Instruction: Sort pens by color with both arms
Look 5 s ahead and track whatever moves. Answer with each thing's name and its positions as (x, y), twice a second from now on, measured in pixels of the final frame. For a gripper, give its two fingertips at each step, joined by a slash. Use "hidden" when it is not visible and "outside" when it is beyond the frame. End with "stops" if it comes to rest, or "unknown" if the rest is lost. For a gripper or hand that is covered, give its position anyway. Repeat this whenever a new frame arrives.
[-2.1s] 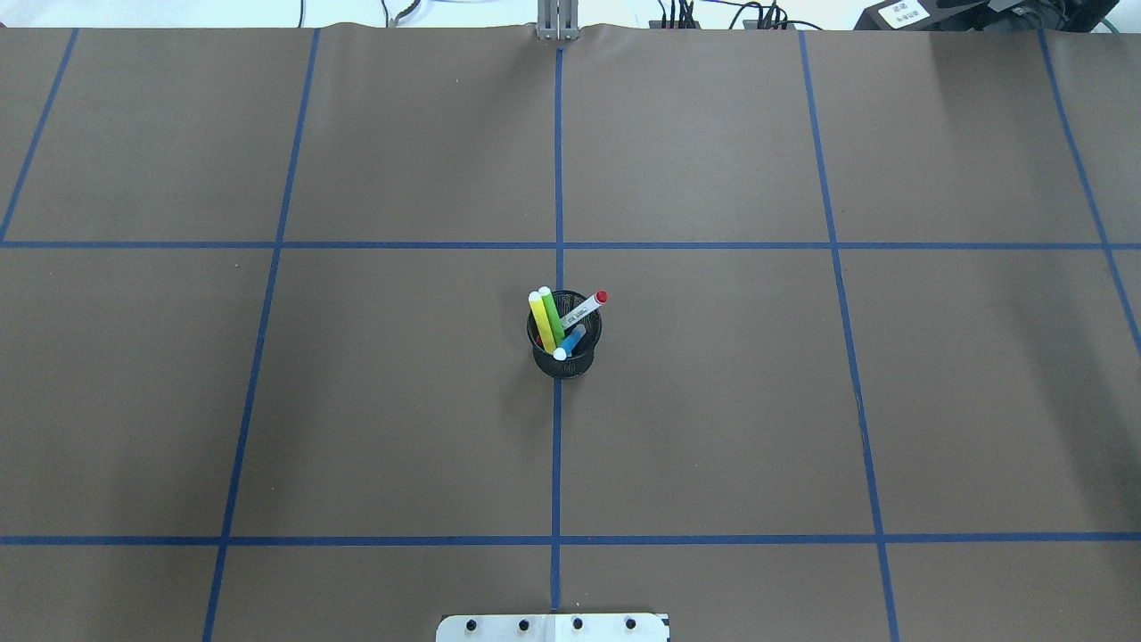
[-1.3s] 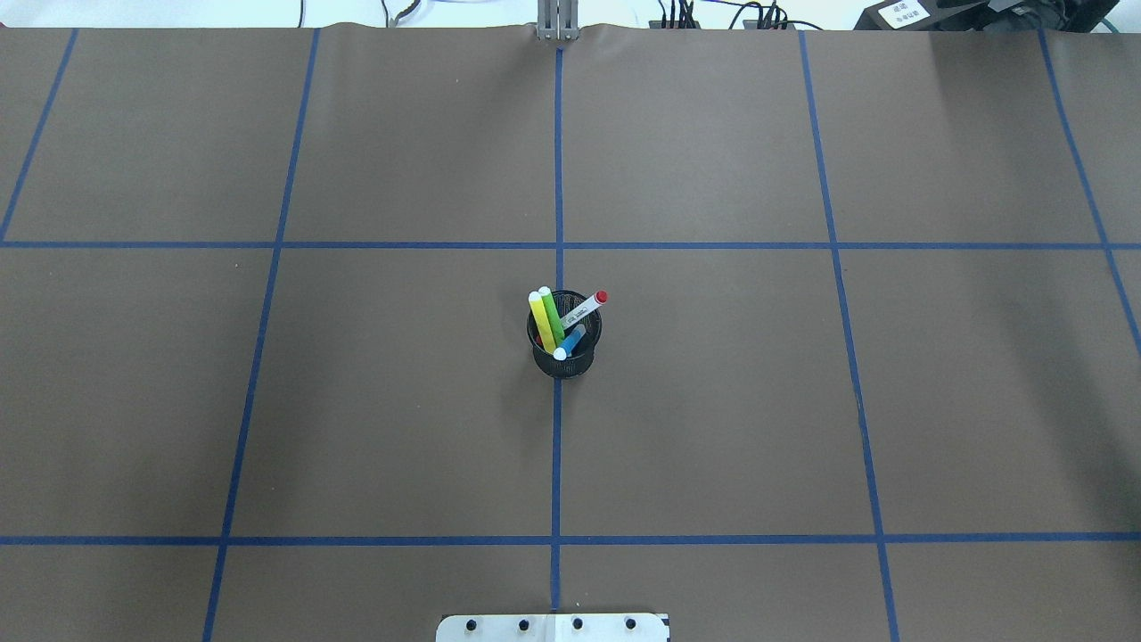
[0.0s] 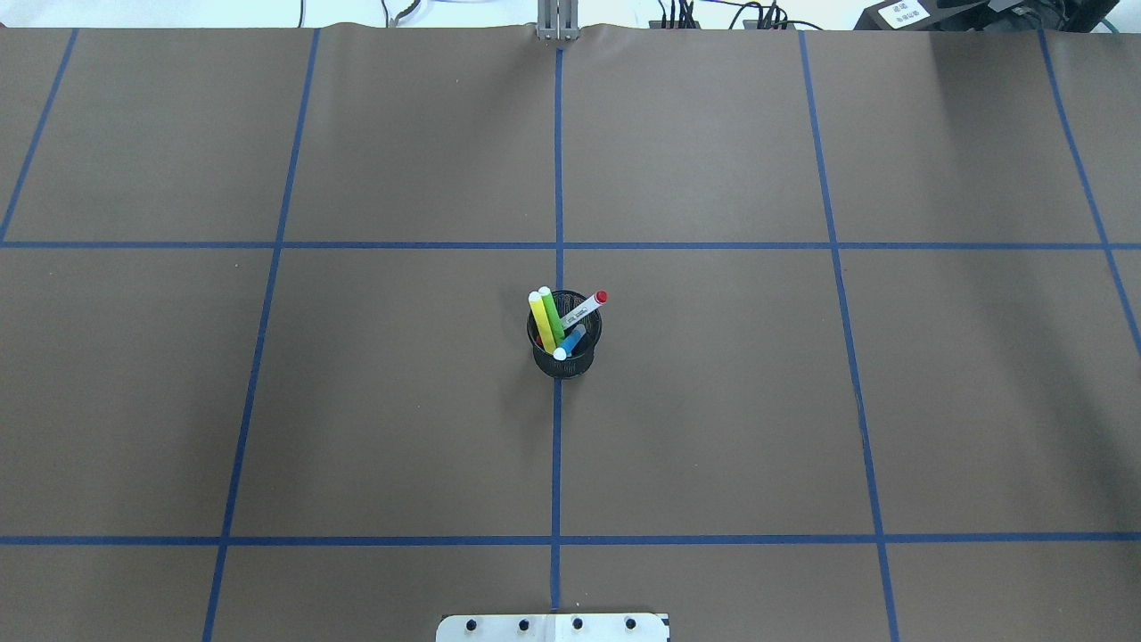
robot's right gripper: outside (1025, 166)/(1093, 168) (808, 203)/(886, 212) (647, 260)/(731, 266) (525, 314)/(602, 320) (519, 342)/(568, 344) (541, 354)/(570, 355) (547, 356)/(573, 358) (547, 362)/(571, 363) (549, 370)/(568, 371) (553, 369)/(558, 369)

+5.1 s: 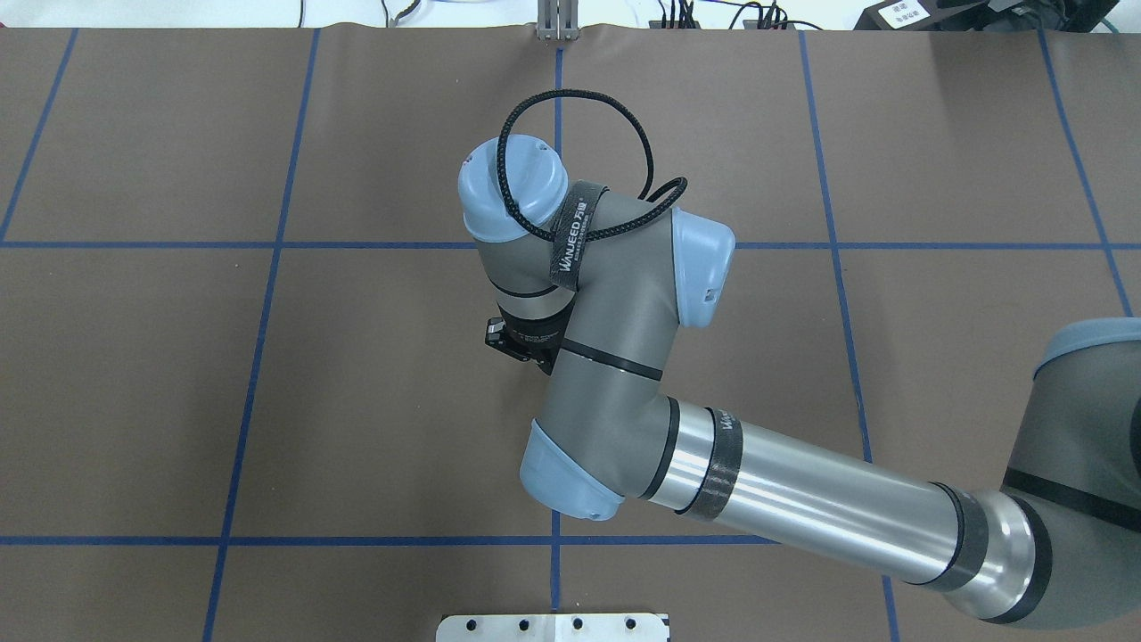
blue pen: hidden (569, 341) (569, 341) (569, 341) (569, 341) (568, 340) (567, 339) (569, 331) (585, 293) hidden hidden
robot's right gripper: (553, 369)/(558, 369) (539, 360)/(581, 361) (540, 349)/(590, 351) (542, 356)/(581, 358) (550, 361)/(578, 362) (551, 360)/(576, 361) (551, 359)/(565, 359) (555, 350)/(570, 351) (575, 315)/(592, 316) (602, 241)/(619, 242) (628, 194)/(644, 195)

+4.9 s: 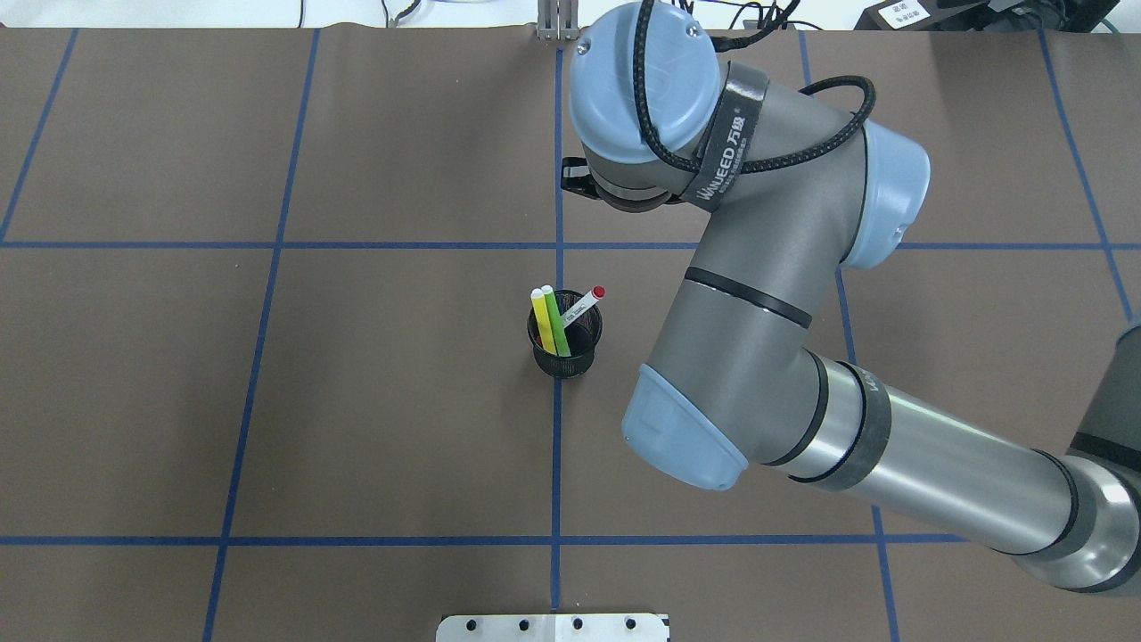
robot's left gripper: outside outside outside outside outside outside outside outside/(65, 93) (174, 100)/(243, 105) (310, 148)/(386, 144) (408, 211)/(485, 203)
robot's right gripper: (625, 199)/(641, 200) (641, 178)/(655, 179) (683, 187)/(695, 187) (691, 191)/(703, 192) (691, 196)/(704, 196) (671, 190)/(710, 191) (675, 149)/(735, 157) (721, 109)/(783, 121) (773, 104)/(841, 110) (798, 120)/(866, 123) (811, 130)/(879, 131)

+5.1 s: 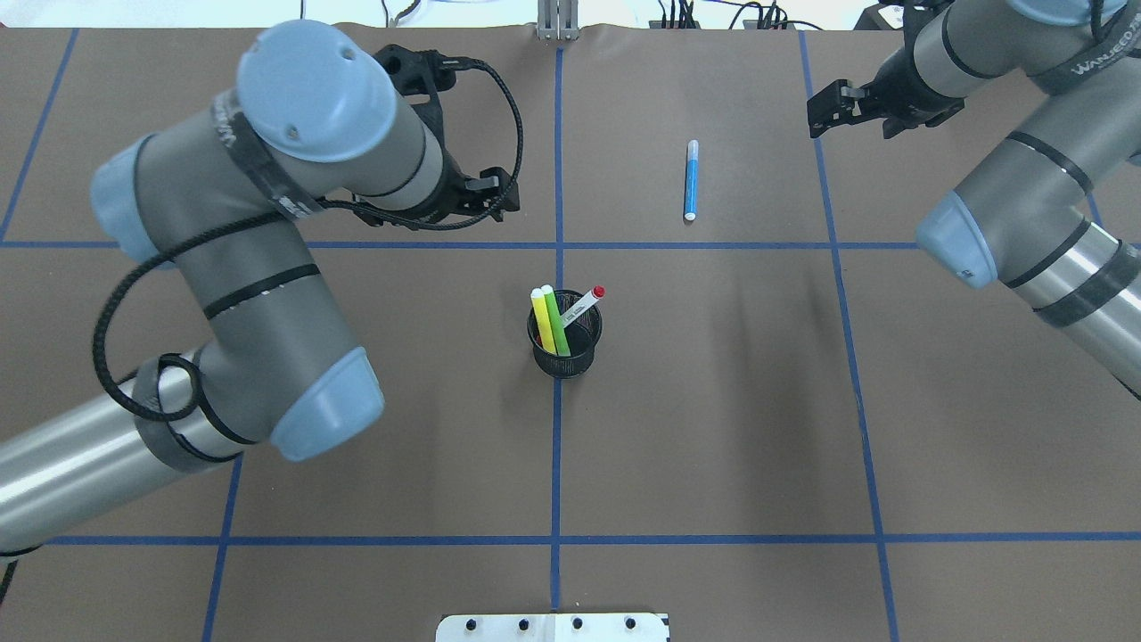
robot's left gripper: (419, 219)/(496, 212) (516, 262)/(593, 251) (564, 271)/(633, 260) (569, 287)/(624, 280) (577, 293)/(614, 288) (579, 298)/(610, 294) (584, 298)/(601, 295) (584, 297)/(597, 295) (585, 292)/(599, 291) (588, 272)/(605, 270) (580, 211)/(598, 210)

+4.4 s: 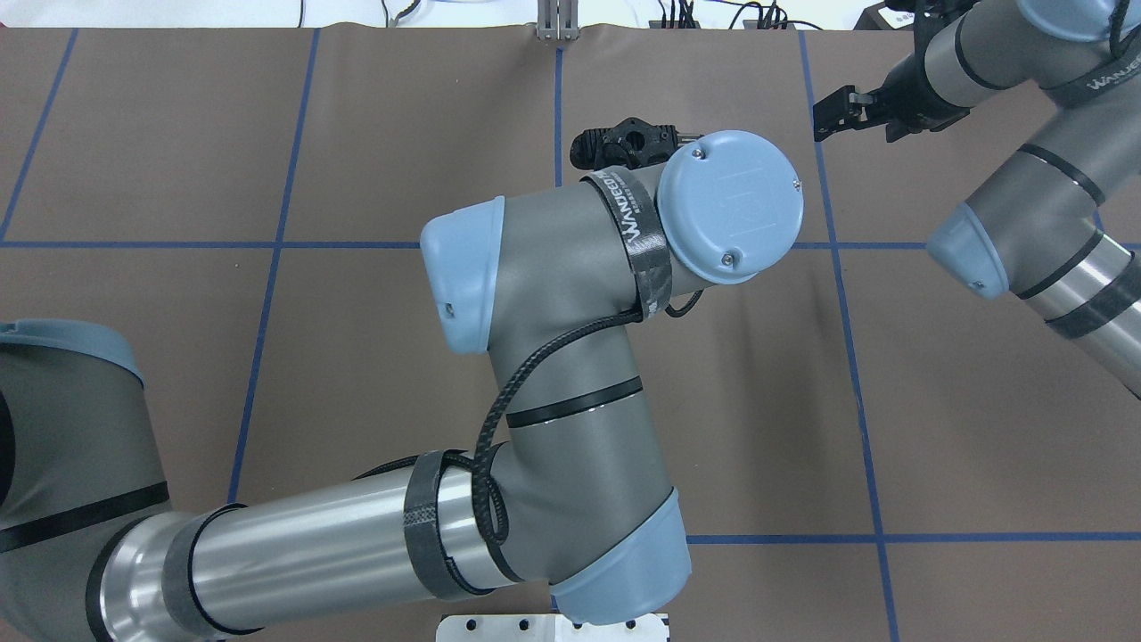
robot's left gripper: (586, 281)/(602, 280) (579, 234)/(596, 232) (599, 160)/(616, 159) (623, 120)/(639, 119) (634, 93)/(648, 93) (629, 93)/(642, 95) (637, 111)/(650, 112) (646, 112)/(659, 114) (642, 118)/(655, 120) (634, 120)/(663, 125) (635, 118)/(672, 126)

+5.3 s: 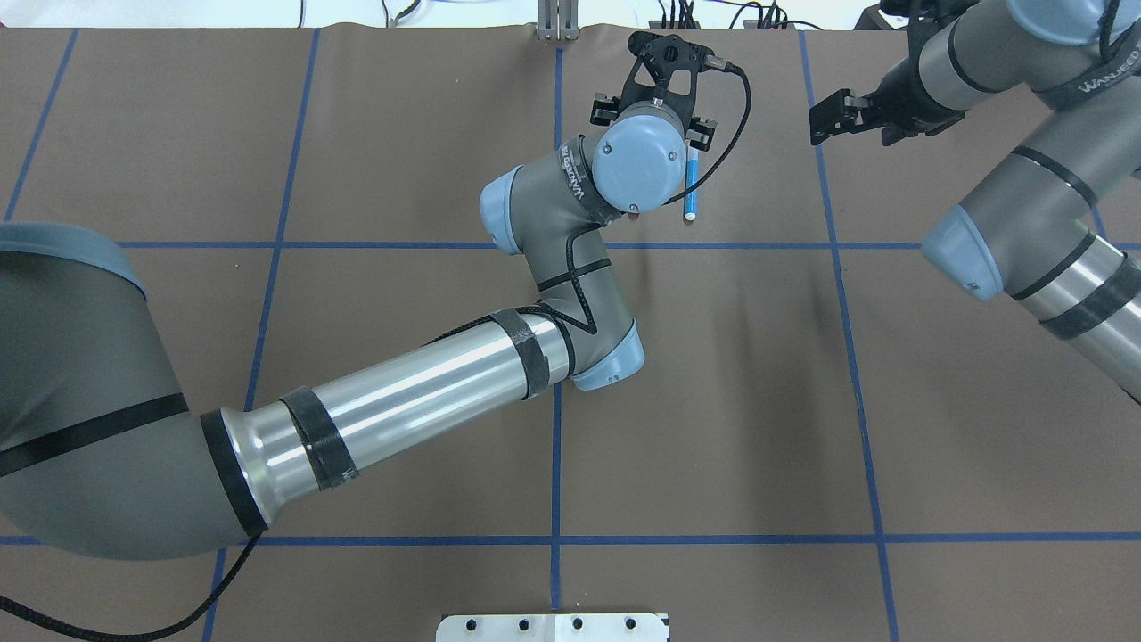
robot's left gripper: (628, 102)/(686, 117) (596, 77)/(662, 100) (486, 61)/(554, 93) (329, 19)/(395, 60) (264, 3)/(327, 45) (256, 11)/(318, 53) (250, 18)/(313, 58) (249, 20)/(312, 60) stops
robot's right gripper: (814, 138)/(880, 139) (789, 134)/(856, 133) (741, 140)/(807, 146) (659, 147)/(725, 165) (601, 189)/(663, 189) (591, 230)/(643, 210) (572, 269)/(615, 244) (560, 285)/(596, 263) (554, 293)/(582, 274) (551, 294)/(576, 278) (551, 293)/(573, 278)

